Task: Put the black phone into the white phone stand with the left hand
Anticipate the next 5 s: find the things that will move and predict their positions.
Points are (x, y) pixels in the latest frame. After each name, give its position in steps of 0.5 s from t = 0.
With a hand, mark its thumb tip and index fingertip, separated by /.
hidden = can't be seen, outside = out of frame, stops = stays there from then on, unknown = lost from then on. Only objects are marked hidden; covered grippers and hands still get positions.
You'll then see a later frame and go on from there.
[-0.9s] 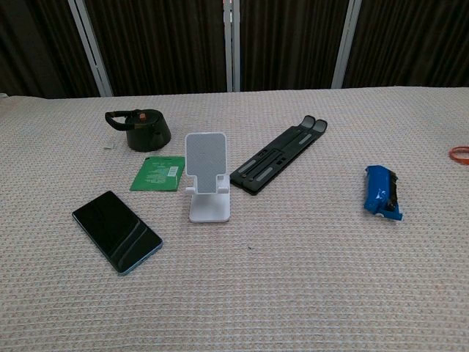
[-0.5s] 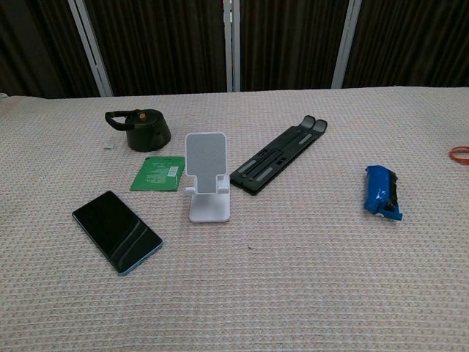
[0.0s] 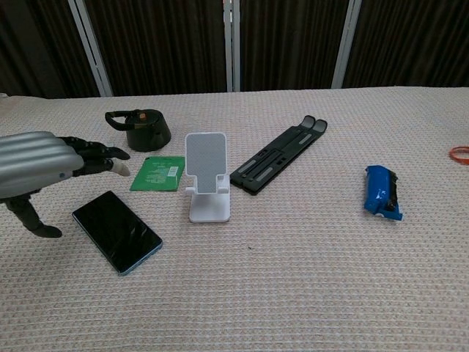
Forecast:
black phone: (117, 232) (117, 232) (117, 232) (116, 232) (114, 229) (100, 173) (138, 122) (187, 121) (198, 120) (202, 124) (208, 136)
left robot hand: (60, 234)/(128, 174) (98, 248)/(160, 204) (96, 250)/(155, 209) (95, 252)/(148, 215) (95, 250)/(140, 216) (84, 196)/(130, 161) (117, 137)/(170, 123) (164, 138)/(218, 140) (174, 143)/(227, 146) (178, 150)/(229, 154) (185, 163)/(234, 168)

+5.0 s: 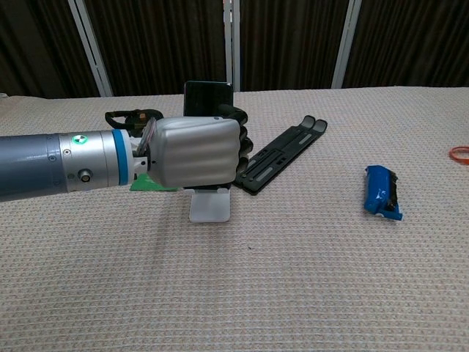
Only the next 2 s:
left robot hand: (185, 163)/(234, 168) (178, 166)/(251, 171) (161, 124)/(242, 77) (151, 100)/(237, 21) outside

